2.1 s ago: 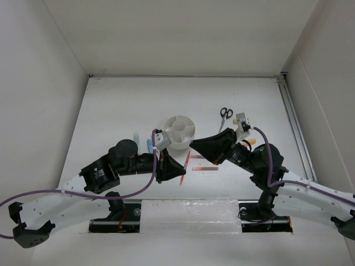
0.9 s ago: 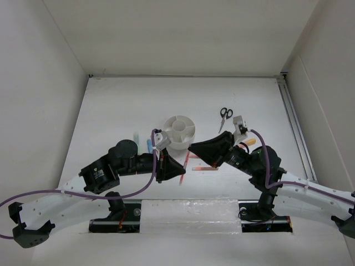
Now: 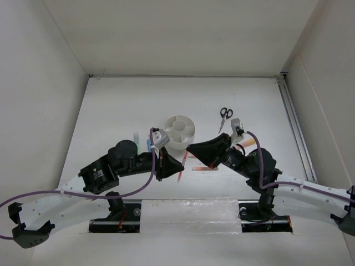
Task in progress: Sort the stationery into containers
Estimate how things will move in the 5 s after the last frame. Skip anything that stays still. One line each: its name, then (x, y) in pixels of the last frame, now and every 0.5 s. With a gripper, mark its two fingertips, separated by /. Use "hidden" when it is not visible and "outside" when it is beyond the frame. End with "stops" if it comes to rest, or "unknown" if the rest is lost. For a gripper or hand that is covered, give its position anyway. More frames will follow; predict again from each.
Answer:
thin red pen: (183, 166) (181, 165) (179, 165) (176, 166) (175, 166) (174, 167) (174, 167) (173, 168) (173, 166) (174, 161) (175, 155)
robot's left gripper: (183, 166)/(184, 167) (181, 165)/(182, 166) (179, 165)/(179, 166) (176, 165)/(177, 166) (175, 167)/(176, 168) (175, 167)/(175, 168) (174, 168)/(174, 169) (173, 168)/(174, 169) (173, 168)/(173, 169) (174, 165)/(175, 166) (176, 158)/(177, 159)
robot's right gripper: (187, 147)/(188, 146) (181, 147)/(182, 146) (181, 147)/(181, 146) (178, 148)/(178, 147) (176, 151)/(177, 149) (176, 152)/(176, 151) (174, 153)/(175, 152) (173, 153)/(174, 152) (172, 154)/(173, 151) (170, 162)/(176, 150) (183, 163)/(188, 148)

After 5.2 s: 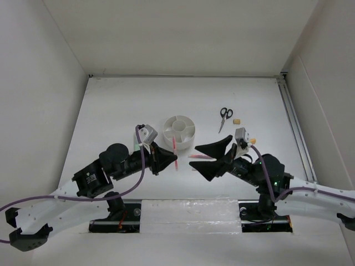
thin red pen: (175, 153) (174, 124) (170, 112) (177, 114) (179, 115) hidden hidden hidden hidden hidden (180, 121)
robot's left gripper: (176, 155)/(177, 156) (177, 126)/(178, 126) (168, 110)/(170, 110) (177, 113)/(178, 113) (179, 113)/(180, 113) (181, 118)/(182, 118) (180, 120)/(181, 121) (181, 122)/(182, 122) (180, 123)/(182, 123) (180, 123)/(183, 124) (162, 116)/(182, 118)
robot's right gripper: (190, 162)/(195, 147) (208, 157)/(215, 143) (214, 159)/(220, 145) (214, 161)/(219, 147) (213, 161)/(219, 147) (212, 163)/(218, 149) (214, 163)/(219, 149) (214, 164)/(220, 150) (215, 164)/(221, 150) (215, 163)/(222, 149) (215, 160)/(225, 145)

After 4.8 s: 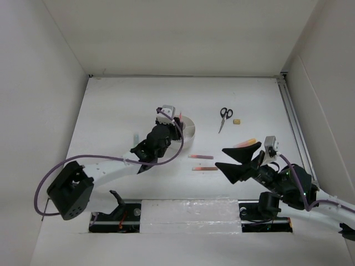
robot's left gripper: (175, 121)/(181, 122) (148, 123)/(168, 120) (149, 136)/(164, 130) (154, 149)/(169, 140) (147, 147)/(163, 140) (144, 148)/(161, 145) stops
robot's right gripper: (215, 163)/(222, 149) (206, 147)/(223, 136) (210, 143)/(225, 136) (204, 156)/(216, 150) (201, 159)/(212, 153) (193, 153)/(203, 146) (194, 158)/(205, 152) (196, 159)/(206, 155) (199, 161)/(208, 158) (202, 160)/(207, 158) (206, 157)/(207, 157)

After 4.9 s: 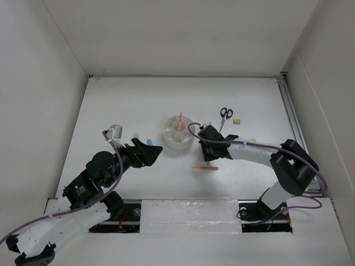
purple highlighter with pink tip: (204, 153) (207, 152) (205, 135) (193, 146) (188, 149) (184, 150) (180, 141) (171, 121) hidden hidden hidden
robot's left gripper: (146, 147)/(162, 147) (146, 147)/(162, 147) (159, 141)/(173, 143) (177, 136)/(187, 141) (182, 141)/(188, 145) (187, 143)/(188, 144) (182, 132)/(183, 132) (171, 117)/(172, 116) (174, 109)/(176, 109) (175, 110)/(177, 110) (172, 112)/(182, 111)
robot's right gripper: (205, 158)/(207, 157) (208, 156)/(210, 156) (204, 140)/(206, 139) (193, 150)/(194, 149) (187, 155)/(187, 153) (185, 156)/(185, 155) (188, 157)/(197, 144) (203, 156)/(215, 146) (206, 160)/(218, 150) (208, 161)/(220, 151) (209, 162)/(221, 151)

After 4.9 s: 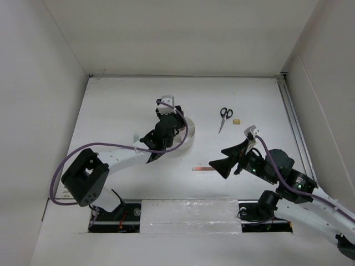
brown highlighter with orange tip: (205, 168) (205, 168) (205, 168) (205, 168) hidden hidden hidden (212, 147) (211, 150) stops
robot's left gripper: (172, 112)/(181, 111) (163, 110)/(183, 108) (146, 114)/(166, 108) (146, 126)/(165, 122) (150, 126)/(169, 124) (152, 126)/(170, 124) (153, 127)/(172, 125) stops
robot's right gripper: (209, 162)/(221, 151) (205, 163)/(217, 153) (205, 166)/(222, 164) (191, 168)/(207, 158) (194, 175)/(210, 167) (192, 171)/(208, 164) (193, 159)/(210, 153) (198, 150)/(214, 144) (201, 148)/(217, 144) (201, 151)/(215, 147) (204, 150)/(212, 148)

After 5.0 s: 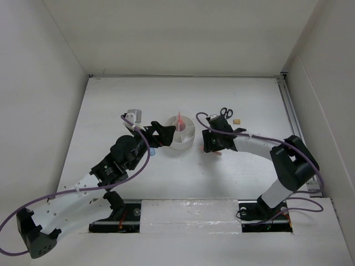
brown highlighter with orange tip: (210, 151) (209, 153) (204, 154) (210, 150) (204, 150) (194, 151) (187, 152) (185, 157) (182, 158) (180, 152) (179, 141)
robot's left gripper: (155, 126)/(174, 126) (155, 126)/(174, 126) (155, 126)/(173, 126) (158, 127)/(175, 130) (179, 137)/(188, 151) (185, 144)/(191, 161) (182, 140)/(188, 157) (178, 137)/(185, 154) (183, 144)/(185, 151) (185, 147)/(185, 148) (180, 133)/(181, 134)
robot's right gripper: (204, 150)/(212, 148) (204, 152)/(210, 151) (203, 155)/(205, 155) (209, 154)/(210, 153) (209, 138)/(210, 137) (197, 140)/(197, 139) (186, 150)/(187, 148) (183, 158)/(183, 156) (180, 161)/(180, 159) (180, 160)/(180, 155) (188, 163)/(191, 145)

